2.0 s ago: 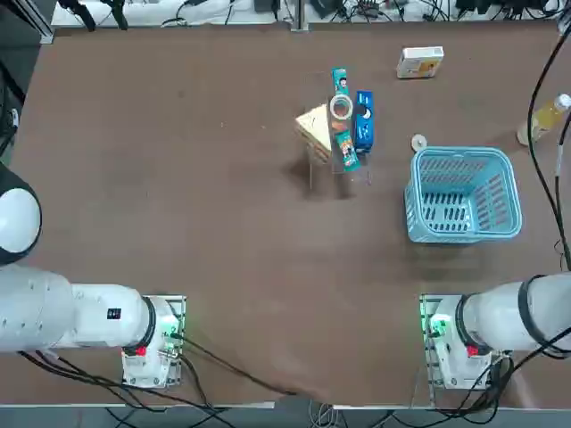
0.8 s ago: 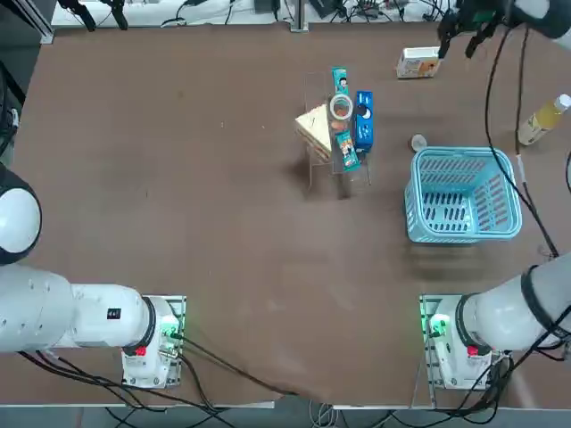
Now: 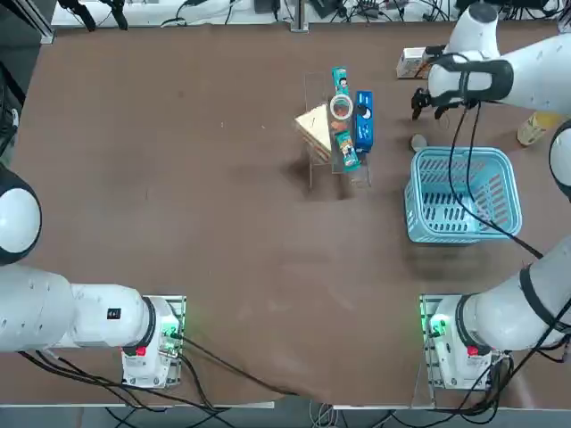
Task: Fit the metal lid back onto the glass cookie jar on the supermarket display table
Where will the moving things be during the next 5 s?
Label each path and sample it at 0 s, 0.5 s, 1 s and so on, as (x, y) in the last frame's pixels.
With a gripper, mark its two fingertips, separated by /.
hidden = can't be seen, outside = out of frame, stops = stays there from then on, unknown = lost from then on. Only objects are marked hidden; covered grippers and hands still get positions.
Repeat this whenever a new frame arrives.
round metal lid: (419, 143) (419, 143) (419, 143) (419, 143) (419, 143) (419, 143) (418, 142) (418, 124) (419, 91) (385, 78) (344, 96)
right gripper: (414, 119)/(437, 119) (411, 136)/(433, 136) (410, 140)/(432, 140) (410, 144)/(431, 144) (410, 146)/(431, 145) (412, 146)/(428, 145) (414, 145)/(425, 145) (415, 127)/(424, 126) (415, 93)/(426, 92) (377, 78)/(388, 80) (344, 91)/(355, 94)

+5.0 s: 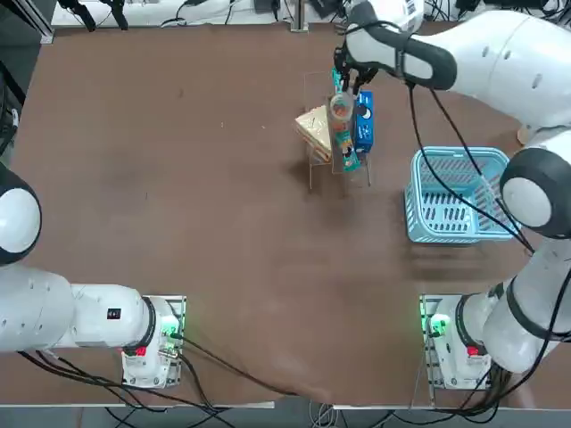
round metal lid: (344, 96) (342, 101) (341, 104) stops
right gripper: (344, 91)/(355, 94) (338, 96)/(349, 99) (335, 101)/(346, 103) (335, 104)/(346, 107) (336, 106)/(346, 109) stops

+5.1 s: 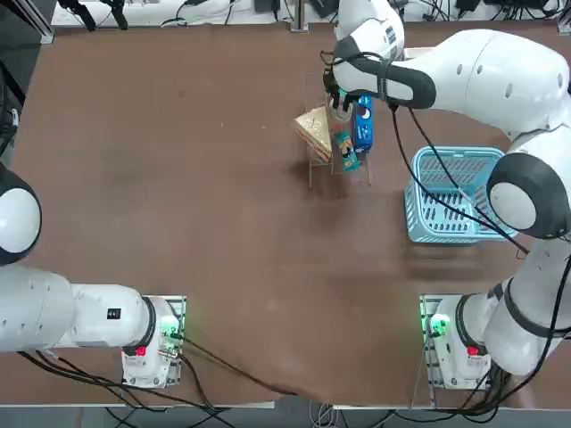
right gripper: (335, 109)/(345, 111) (335, 109)/(346, 112) (334, 109)/(346, 113) (332, 108)/(347, 113) (330, 106)/(350, 111) (335, 85)/(358, 92) (387, 63)/(416, 67) (440, 41)/(474, 43) (483, 37)/(518, 33) (488, 25)/(524, 19) (486, 15)/(521, 14)

